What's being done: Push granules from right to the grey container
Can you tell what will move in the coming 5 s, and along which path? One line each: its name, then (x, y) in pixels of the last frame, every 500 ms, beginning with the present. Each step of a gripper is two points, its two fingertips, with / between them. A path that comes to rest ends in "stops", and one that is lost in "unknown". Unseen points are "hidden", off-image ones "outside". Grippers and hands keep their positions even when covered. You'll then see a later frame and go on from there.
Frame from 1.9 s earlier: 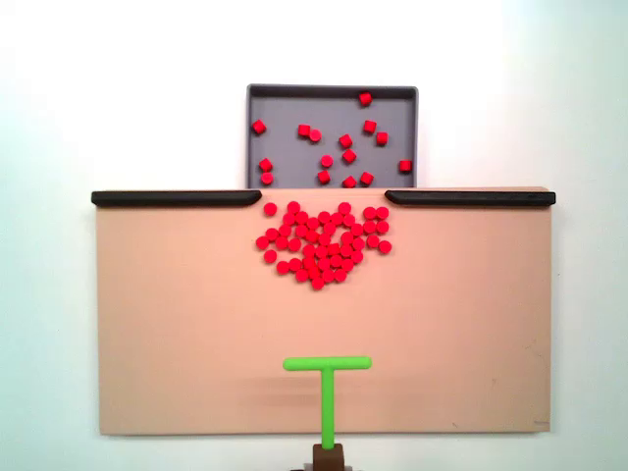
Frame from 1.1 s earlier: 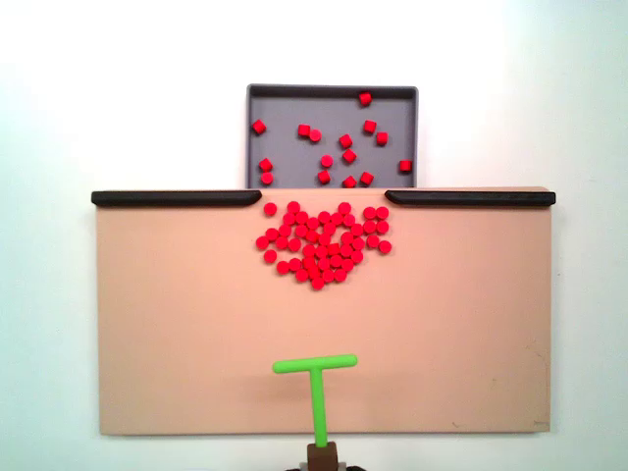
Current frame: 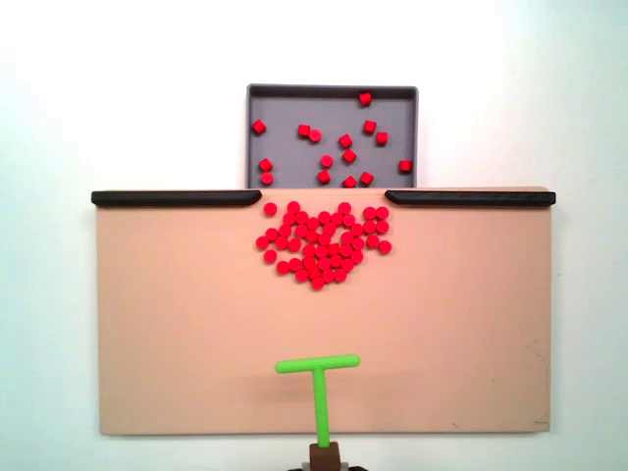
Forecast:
green T-shaped pusher with brown handle: (321, 408) (337, 404) (395, 404) (433, 373) (465, 347) (479, 331) (484, 293) (467, 280) (460, 271) (457, 261) (451, 255)
black robot gripper: (304, 469)/(347, 467) (319, 464)/(363, 460) (397, 464)/(438, 445) (450, 427)/(482, 398) (496, 393)/(520, 355) (517, 368)/(533, 327) (521, 328)/(536, 287) (504, 313)/(518, 274) (496, 304)/(510, 265) (493, 293)/(506, 255) (487, 286)/(499, 248)

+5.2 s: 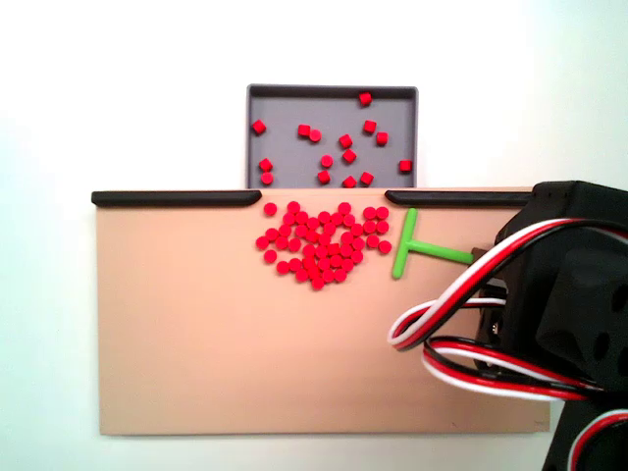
green T-shaped pusher with brown handle: (447, 253) (433, 251) (428, 248) (423, 246) (418, 244) (415, 243) (411, 240) (404, 239) (406, 239) (399, 265) (314, 353)
black robot gripper: (484, 285)/(496, 246) (468, 282)/(481, 243) (462, 279)/(475, 240) (456, 278)/(470, 239) (449, 277)/(464, 238) (446, 276)/(461, 237) (439, 274)/(456, 237) (430, 272)/(447, 235) (434, 277)/(452, 238) (416, 313)/(447, 283) (299, 407)/(344, 400)

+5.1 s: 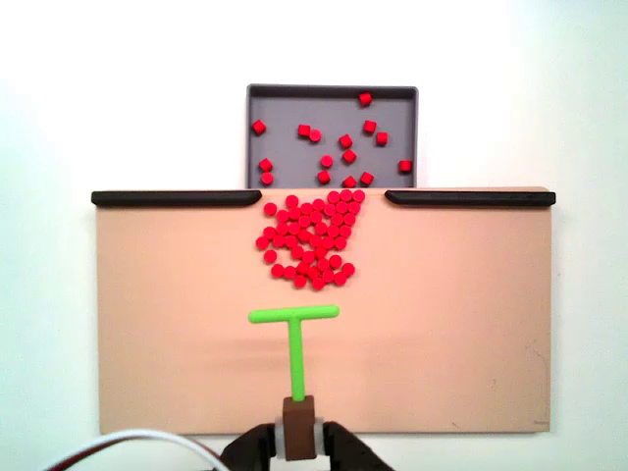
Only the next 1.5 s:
green T-shaped pusher with brown handle: (296, 370) (308, 374) (321, 377) (328, 380)
black robot gripper: (276, 426)/(323, 424) (286, 427)/(333, 427) (296, 427)/(342, 430) (302, 428)/(348, 432)

